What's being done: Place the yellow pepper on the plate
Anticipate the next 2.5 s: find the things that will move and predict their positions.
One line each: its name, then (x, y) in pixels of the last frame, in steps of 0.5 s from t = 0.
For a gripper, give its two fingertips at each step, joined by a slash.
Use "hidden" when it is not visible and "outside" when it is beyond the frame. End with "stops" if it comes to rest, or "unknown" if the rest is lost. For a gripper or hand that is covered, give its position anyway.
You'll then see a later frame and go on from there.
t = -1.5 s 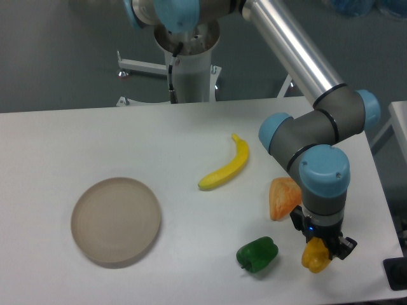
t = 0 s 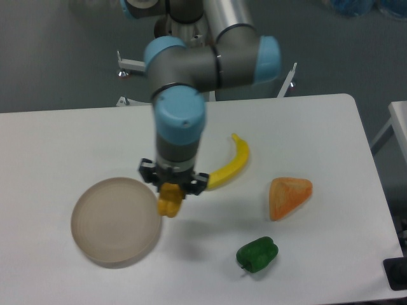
yellow pepper: (170, 198) (126, 205) (118, 215) (120, 217) stops
gripper: (178, 195)/(159, 191) (132, 199)/(114, 196) (127, 212)/(111, 209) (131, 212)/(110, 207) (137, 212)/(103, 204) (186, 207)/(151, 198)

